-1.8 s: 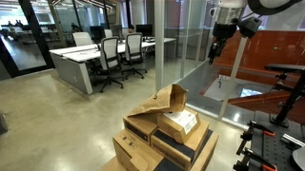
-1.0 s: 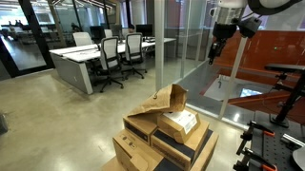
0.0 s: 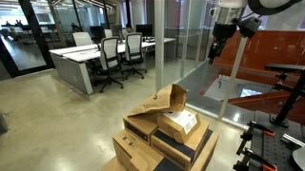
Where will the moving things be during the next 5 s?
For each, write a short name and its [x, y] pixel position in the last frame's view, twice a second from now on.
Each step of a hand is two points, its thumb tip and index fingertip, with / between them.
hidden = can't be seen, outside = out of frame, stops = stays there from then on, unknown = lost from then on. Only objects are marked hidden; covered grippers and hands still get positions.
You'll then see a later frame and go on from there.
hand on the left: outside outside outside [258, 19]/[264, 25] [235, 21]/[237, 26] [213, 22]/[210, 27] [204, 22]/[200, 29] [204, 23]/[199, 30] stops
hand on the right: outside outside outside [268, 36]/[269, 41] [227, 65]/[228, 68] [186, 93]/[187, 96] [171, 101]/[171, 105] [167, 101]/[165, 106] [167, 101]/[165, 106] [168, 101]/[167, 106] [170, 100]/[169, 104]

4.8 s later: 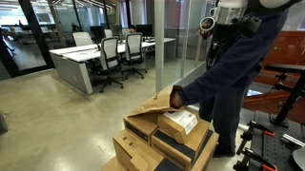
hand on the left: [206, 25]/[201, 32] [206, 25]/[201, 31] [205, 24]/[201, 31] [206, 24]/[201, 31] [206, 23]/[201, 30] [207, 23]/[203, 29] [212, 23]/[211, 29] outside outside outside outside
hand on the right: [169, 100]/[168, 105] [172, 99]/[171, 103] [176, 97]/[174, 102] [181, 98]/[179, 103] [187, 101]/[186, 106] [198, 102]/[200, 109] [216, 75]/[219, 84] outside outside outside outside

